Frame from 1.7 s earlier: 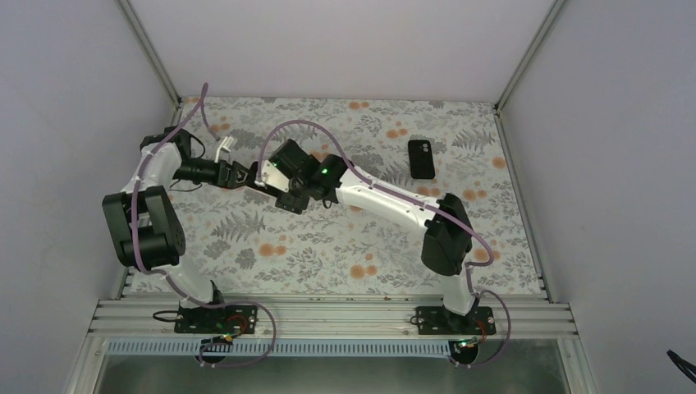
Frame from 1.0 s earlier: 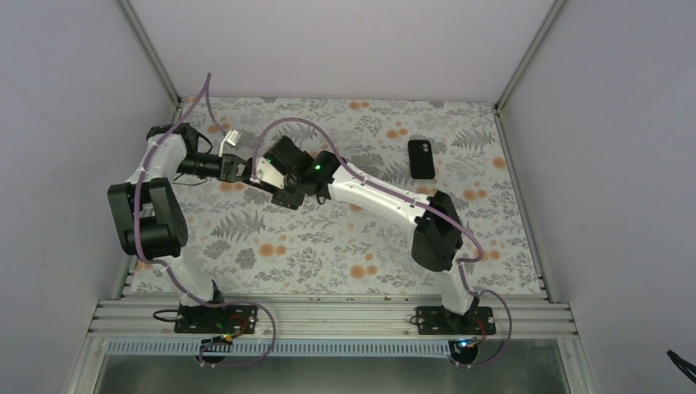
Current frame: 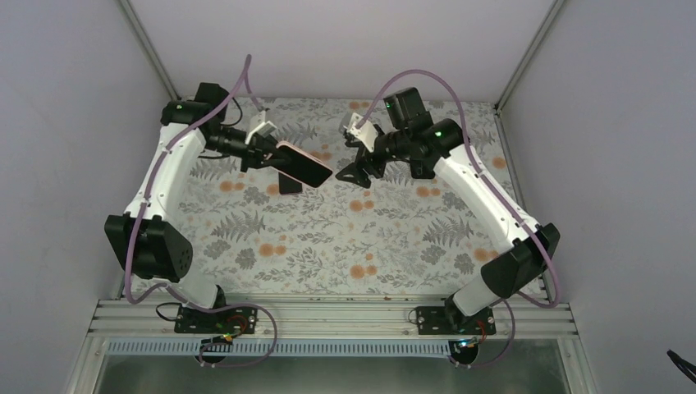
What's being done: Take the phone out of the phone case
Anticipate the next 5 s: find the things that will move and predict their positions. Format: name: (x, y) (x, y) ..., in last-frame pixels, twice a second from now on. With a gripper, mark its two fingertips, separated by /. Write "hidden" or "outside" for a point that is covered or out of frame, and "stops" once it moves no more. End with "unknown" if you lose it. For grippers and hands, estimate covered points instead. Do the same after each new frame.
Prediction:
robot's right gripper: (337, 177)/(348, 145) (342, 173)/(352, 145) (341, 176)/(350, 149) (342, 175)/(352, 149) (339, 171)/(349, 149) (339, 164)/(350, 143) (341, 159)/(353, 137) (340, 157)/(353, 135) (337, 150)/(352, 127) (331, 161)/(343, 136) (325, 169)/(332, 142)

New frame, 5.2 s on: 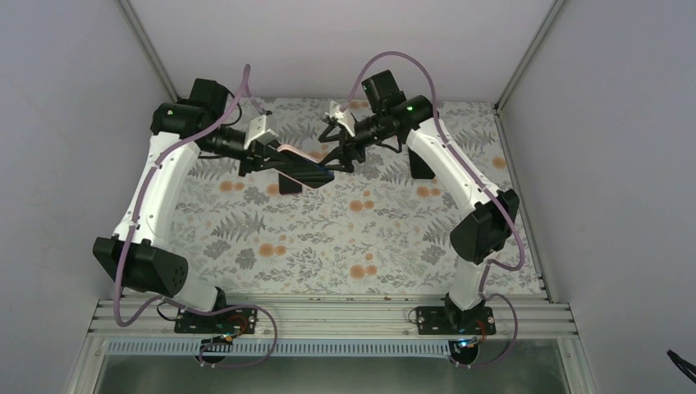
black phone with blue edges: (301, 167) (290, 158) (284, 155) (280, 156) (280, 155) (291, 127) (313, 68) (331, 37) (346, 30) stops
pink phone case: (301, 165) (290, 158) (284, 155) (280, 156) (280, 155) (291, 127) (313, 68) (332, 37) (347, 30) stops
robot's left gripper: (293, 158)/(293, 161) (279, 149)/(279, 153) (273, 144)/(274, 148) (273, 139)/(274, 144) (264, 102)/(273, 143) (204, 80)/(241, 130) (195, 82)/(239, 111) (221, 64)/(264, 90) (274, 58)/(310, 84) (312, 54)/(344, 77) (313, 50)/(346, 74)
robot's right gripper: (317, 168)/(319, 142) (301, 163)/(300, 136) (293, 160)/(292, 136) (293, 154)/(293, 148) (294, 167)/(294, 165) (314, 126)/(314, 125) (323, 83)/(324, 83) (341, 52)/(342, 52) (350, 46)/(351, 46) (349, 47)/(350, 47) (350, 53)/(351, 54)

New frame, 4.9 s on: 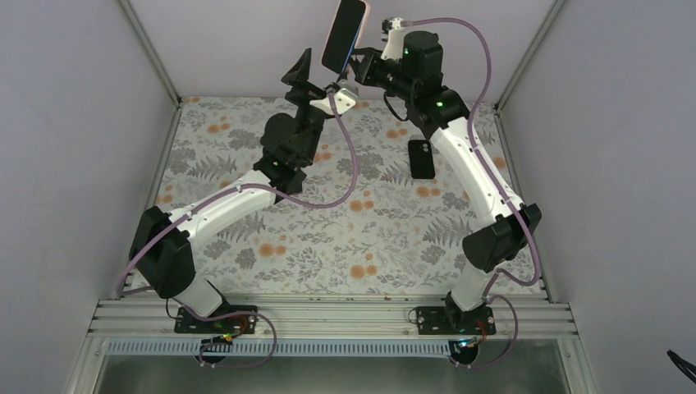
black phone with blue edges: (345, 35) (344, 35) (344, 35) (348, 31) (350, 26) (344, 25) (341, 31) (329, 47) (263, 80) (208, 117) (223, 158)
pink phone case: (346, 35) (346, 35) (345, 35) (349, 31) (353, 26) (347, 24) (351, 26) (368, 33) (372, 73) (364, 121) (369, 149)
robot's left gripper: (311, 51)/(344, 73) (312, 47)/(345, 72) (311, 45)/(344, 71) (314, 38)/(343, 55) (329, 45)/(348, 54) (337, 48)/(343, 50) (338, 55)/(341, 55) (324, 67)/(326, 68) (252, 95)/(253, 96) (211, 133)/(212, 134) (225, 163)/(225, 165)
robot's right gripper: (350, 53)/(351, 53) (350, 52)/(351, 52) (348, 53)/(349, 53) (347, 50)/(348, 50) (350, 49)/(351, 49) (347, 47)/(348, 47) (349, 51)/(350, 50) (375, 51)/(376, 51) (384, 85)/(385, 85) (371, 133)/(372, 133) (378, 155)/(379, 155)

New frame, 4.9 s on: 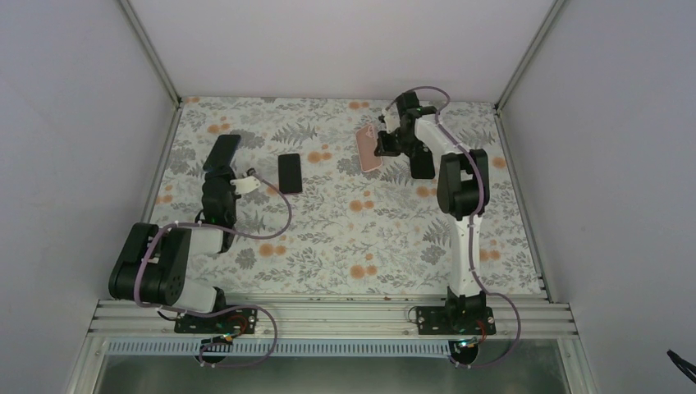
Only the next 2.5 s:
black phone with blue edges: (222, 153) (229, 180) (234, 183) stops
pink phone case: (369, 149) (372, 150) (379, 154) (386, 161) stops
robot's left gripper: (223, 161)/(224, 163) (230, 185)/(230, 187) (237, 190)/(238, 200) (249, 182)/(253, 211) (241, 128)/(259, 164) (178, 124)/(216, 144)
robot's right gripper: (377, 154)/(378, 154) (380, 156)/(381, 156) (385, 167)/(391, 166) (396, 176)/(414, 169) (414, 133)/(443, 115) (433, 133)/(470, 120)

